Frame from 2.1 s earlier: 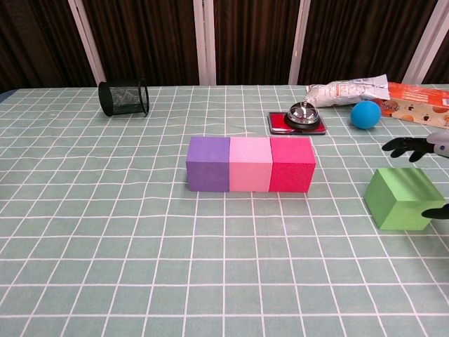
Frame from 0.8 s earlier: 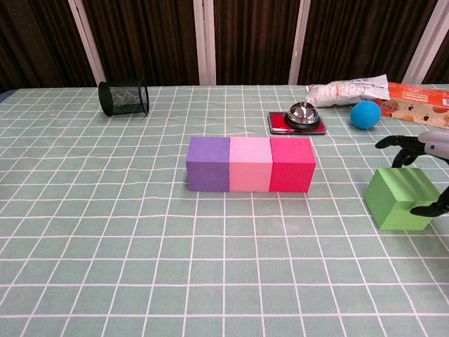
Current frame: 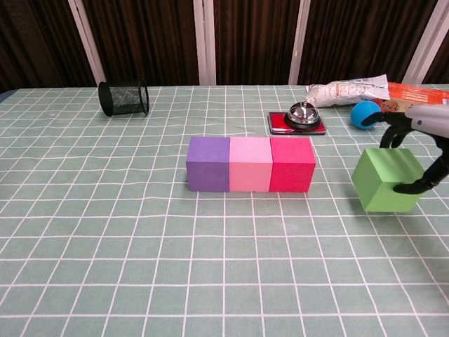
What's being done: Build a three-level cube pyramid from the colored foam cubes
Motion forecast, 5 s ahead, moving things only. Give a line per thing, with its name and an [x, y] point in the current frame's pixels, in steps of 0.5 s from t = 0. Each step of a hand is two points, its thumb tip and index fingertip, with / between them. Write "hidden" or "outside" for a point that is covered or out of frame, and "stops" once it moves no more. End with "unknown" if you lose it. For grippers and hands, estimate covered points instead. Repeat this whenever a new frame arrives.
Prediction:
green foam cube: [390, 180] [348, 121] [307, 128] [286, 118] [282, 124] [279, 129] [279, 130] [281, 131] stops
right robot hand: [394, 189]/[363, 124] [351, 128]/[322, 63] [307, 133]/[280, 76] [280, 121]/[266, 65] [276, 127]/[262, 71] [273, 132]/[259, 76] [272, 133]/[257, 77] [275, 134]/[261, 80] [276, 136]/[262, 82] [275, 139]/[261, 85] [276, 143]/[260, 88]

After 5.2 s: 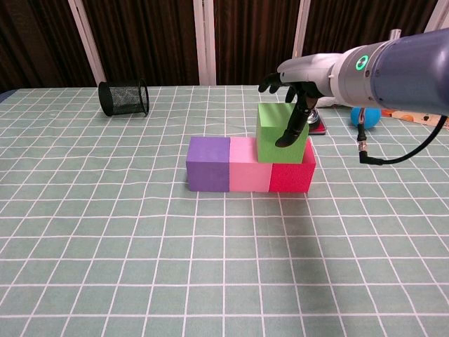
right robot hand: [277, 145]/[260, 90] [317, 139]/[297, 82] [447, 136]/[427, 68] outside outside outside outside outside outside outside outside

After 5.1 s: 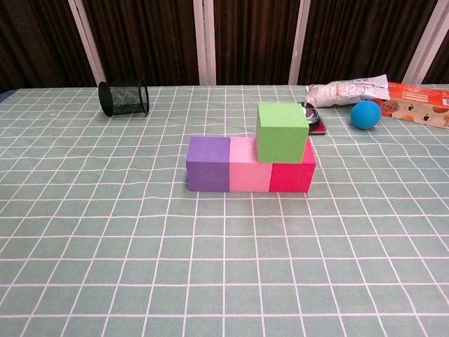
green foam cube: hidden hidden hidden hidden [37, 137] [88, 142] [107, 152] [116, 157] stops
left robot hand: outside outside outside outside [31, 147]/[69, 92] [87, 151]/[120, 101] [100, 159]/[134, 109] [98, 160]/[134, 107] [98, 159]/[135, 107] [105, 160]/[143, 110] [109, 160]/[146, 111]

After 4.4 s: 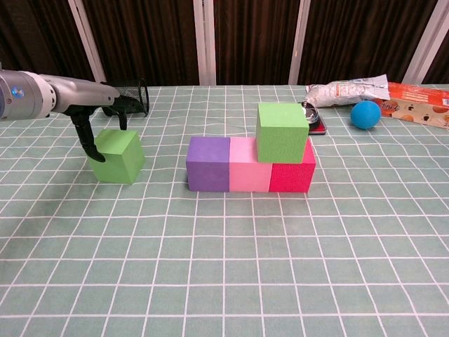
green foam cube: [116, 157] [114, 158] [112, 154] [129, 116] [168, 110] [206, 120] [223, 124] [227, 125] [228, 127] stops
left robot hand: [104, 160]/[143, 110] [109, 161]/[146, 112] [108, 156]/[145, 105] [127, 116]/[161, 61] [171, 108]/[198, 54] [213, 117]/[235, 66] [230, 122]/[251, 71] [233, 123]/[256, 71] [235, 125]/[258, 74] stops

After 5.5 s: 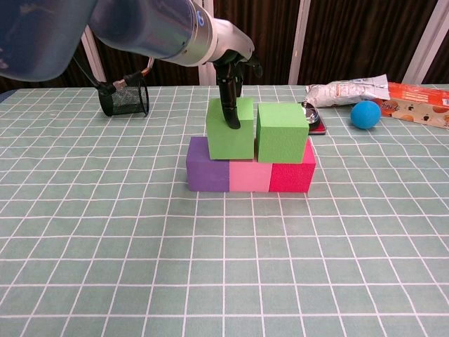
left robot hand: [237, 127]/[260, 76] [237, 129]/[259, 77] [238, 130]/[261, 78] [240, 130]/[262, 78] [242, 130]/[263, 78] [242, 130]/[264, 78] [243, 130]/[265, 78] [244, 130]/[265, 79] [243, 132]/[264, 81] [235, 131]/[259, 79] [226, 121]/[250, 66]

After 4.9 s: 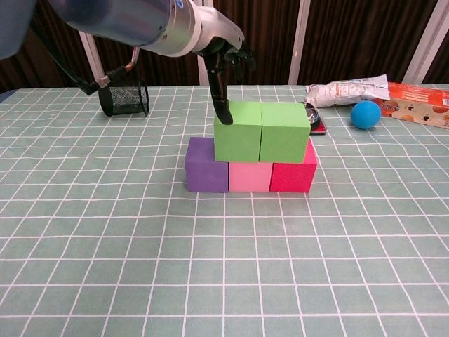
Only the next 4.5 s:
left robot hand: [229, 123]/[253, 68] [213, 116]/[238, 58] [203, 115]/[232, 51] [155, 116]/[185, 41] [187, 117]/[223, 52] [234, 119]/[262, 65] [250, 133]/[276, 81] [244, 127]/[272, 72] [170, 91]/[200, 13] [25, 88]/[35, 4]

